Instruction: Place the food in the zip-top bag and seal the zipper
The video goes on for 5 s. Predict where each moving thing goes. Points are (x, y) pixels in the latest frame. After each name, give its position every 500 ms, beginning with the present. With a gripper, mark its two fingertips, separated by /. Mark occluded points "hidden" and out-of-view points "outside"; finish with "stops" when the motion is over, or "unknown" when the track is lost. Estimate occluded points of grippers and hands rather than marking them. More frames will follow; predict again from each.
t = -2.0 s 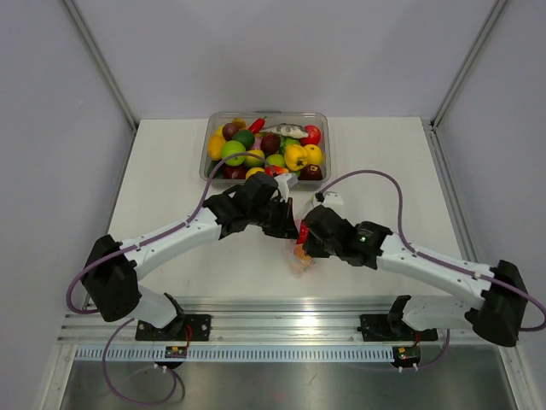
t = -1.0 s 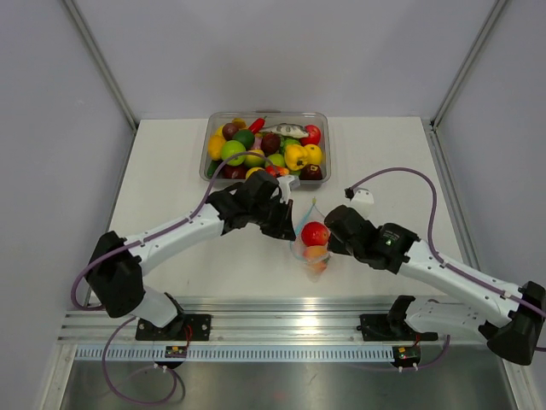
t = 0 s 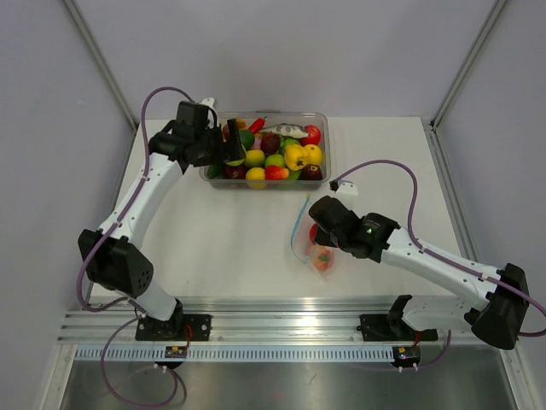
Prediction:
clear zip-top bag with blue zipper: (313, 240) (310, 240) (308, 239) (306, 238) (304, 236) (301, 237) (305, 242) (301, 242) stops
red round fruit: (322, 234) (313, 234) (310, 235) (307, 233) (306, 232) (305, 231) (312, 235) (310, 234) (309, 235) (310, 236) (300, 234)
orange peach: (322, 258) (314, 257) (311, 257) (310, 256) (307, 255) (306, 253) (313, 260) (309, 258) (312, 260) (314, 262) (309, 260)
green apple: (233, 153) (233, 153) (234, 154) (238, 154) (255, 194) (284, 213) (294, 225) (293, 235) (297, 239) stops
robot's left gripper: (216, 160)/(244, 155) (216, 154)/(242, 146) (223, 160)/(245, 153) (227, 158)/(248, 154) (239, 194)/(261, 195) (276, 219)/(293, 221) (287, 227)/(304, 227) (280, 233)/(306, 236) (281, 224)/(298, 230) (268, 233)/(287, 239) (286, 228)/(289, 228)
robot's right gripper: (317, 232)/(317, 232) (314, 232)/(314, 232) (312, 231)/(312, 231) (312, 232)/(312, 232) (306, 231)/(306, 231) (300, 228)/(300, 228) (309, 228)/(309, 228) (307, 229)/(307, 229) (307, 231)/(307, 231) (306, 233)/(306, 233) (306, 241)/(306, 241)

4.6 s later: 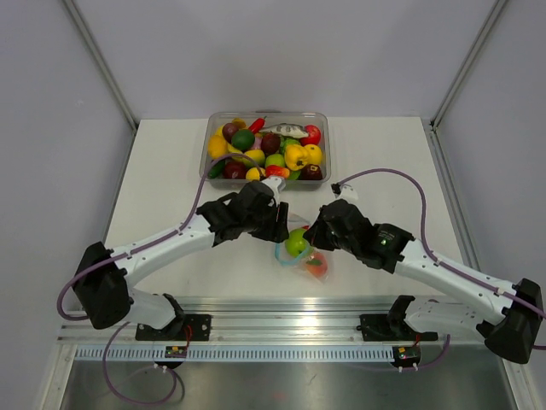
clear zip-top bag with blue zipper: (303, 246) (299, 242) (296, 238) (294, 239) (291, 235) (290, 236) (289, 237) (290, 233) (294, 228) (291, 244) (291, 244)
red round fruit: (311, 237) (297, 233) (283, 230) (282, 232) (278, 229) (279, 231) (276, 233) (282, 229) (295, 224) (282, 241) (278, 244)
orange peach: (315, 263) (307, 259) (299, 255) (298, 257) (294, 253) (296, 255) (294, 254) (293, 255) hidden (305, 248) (306, 247)
green apple: (298, 242) (299, 238) (299, 234) (299, 235) (297, 231) (295, 231) (293, 234) (295, 231) (300, 231) (296, 247) (296, 249)
robot's left gripper: (272, 231)/(288, 235) (289, 226)/(289, 226) (287, 216)/(288, 216) (284, 215)/(284, 215) (282, 212)/(282, 212) (282, 215)/(282, 215) (278, 215)/(278, 215) (277, 216)/(277, 216) (275, 213)/(275, 213) (246, 205)/(264, 210) (235, 214)/(252, 232)
robot's right gripper: (305, 235)/(305, 235) (312, 242)/(312, 242) (312, 237)/(334, 234) (303, 257)/(329, 246) (301, 259)/(321, 249) (306, 247)/(306, 247) (305, 245)/(323, 238) (313, 244)/(313, 244) (314, 233)/(314, 233) stops

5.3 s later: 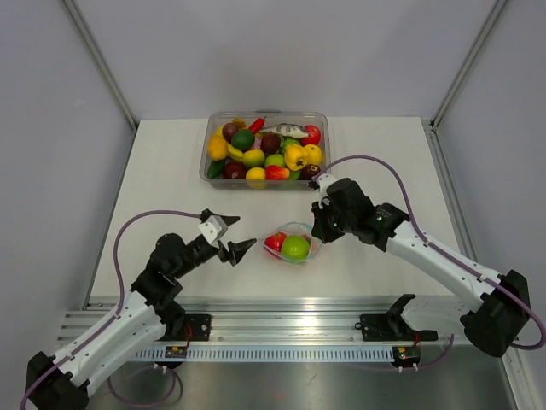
robot's left gripper: (241, 218)/(256, 238) (244, 219)/(259, 240) (245, 215)/(258, 235) (261, 215)/(268, 235) (266, 220)/(270, 236) (267, 228)/(268, 232) (268, 230)/(268, 230) (270, 233)/(270, 233) stops
robot's right gripper: (313, 232)/(313, 232) (318, 224)/(318, 224) (320, 222)/(320, 222) (321, 223)/(321, 223) (322, 223)/(322, 223) (322, 223)/(322, 223) (322, 221)/(325, 220) (290, 224)/(298, 215) (276, 236)/(278, 228) (266, 237)/(268, 229) (265, 235)/(266, 232)

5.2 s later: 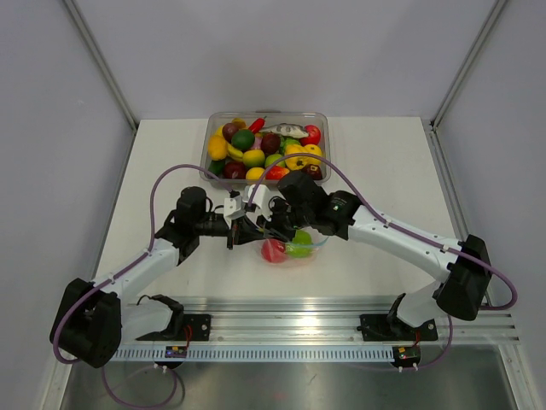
orange peach: (303, 249) (303, 248) (303, 248) (303, 248) (303, 249) (303, 249) (303, 249) (303, 249) (303, 249) (303, 250) (302, 261)
robot's left gripper: (267, 236)/(267, 236) (267, 235)/(267, 235) (266, 235)/(266, 235) (268, 235)/(268, 235) (268, 235)/(268, 235) (268, 236)/(268, 236) (268, 236)/(268, 236) (267, 237)/(267, 237) (267, 238)/(267, 238) (268, 235)/(268, 235) (260, 213)/(260, 213)
robot's right gripper: (264, 236)/(265, 231) (263, 238)/(265, 230) (262, 238)/(264, 230) (257, 229)/(259, 217) (260, 246)/(260, 233) (260, 244)/(260, 232) (263, 230)/(263, 217) (262, 236)/(262, 226) (261, 233)/(261, 231) (269, 230)/(269, 230) (290, 227)/(290, 227)

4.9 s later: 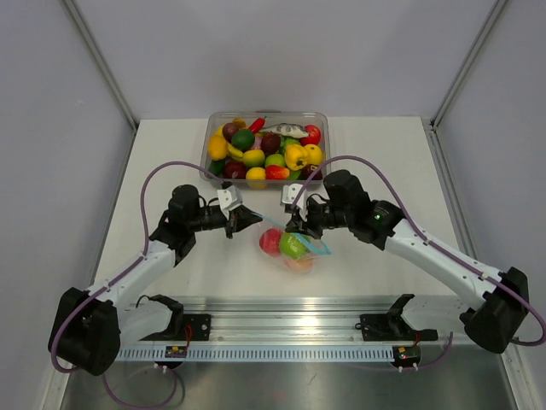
clear zip-top bag with blue zipper: (291, 243) (308, 249) (308, 261) (307, 262) (307, 263) (301, 251) (295, 242) (289, 240) (280, 238) (285, 238) (309, 227)
red round fruit: (272, 242) (294, 251) (292, 265) (290, 264) (288, 263) (285, 248) (280, 238) (273, 237) (262, 233) (268, 234) (297, 226)
orange peach: (299, 261) (327, 262) (322, 277) (320, 277) (319, 276) (315, 262) (309, 253) (302, 252) (290, 251) (294, 252) (305, 252)
green apple: (293, 244) (313, 250) (313, 259) (310, 259) (308, 258) (301, 247) (293, 238) (289, 237) (282, 236) (287, 236) (312, 225)
robot's left gripper: (261, 217)/(262, 217) (247, 197)/(247, 197) (256, 201)/(262, 214) (281, 224)/(282, 244) (285, 242)/(285, 244) (283, 232)/(283, 232) (268, 222)/(268, 222) (265, 220)/(265, 220) (267, 220)/(267, 220) (267, 220)/(267, 220) (275, 202)/(283, 232)
robot's right gripper: (287, 227)/(287, 227) (312, 239)/(312, 239) (313, 246)/(313, 246) (308, 245)/(308, 245) (308, 245)/(308, 245) (310, 243)/(310, 243) (315, 243)/(315, 243) (317, 251)/(321, 238) (295, 250)/(300, 239) (292, 238)/(292, 238) (323, 216)/(323, 216)

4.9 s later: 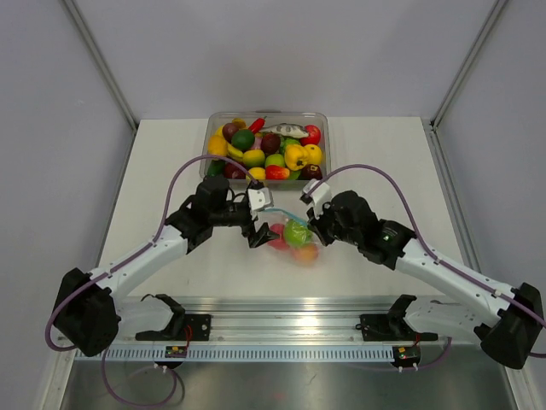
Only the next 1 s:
clear zip-top bag with blue zipper: (293, 237) (373, 188) (359, 220)
red round fruit: (279, 237) (373, 182) hidden
orange peach: (305, 252) hidden (375, 233)
green apple: (298, 232) (373, 196) (355, 214)
robot's left gripper: (273, 206)/(280, 235) (254, 177)/(274, 203) (214, 174)/(245, 186)
robot's right gripper: (310, 225)/(310, 225) (371, 196)/(373, 196) (346, 199)/(379, 196)

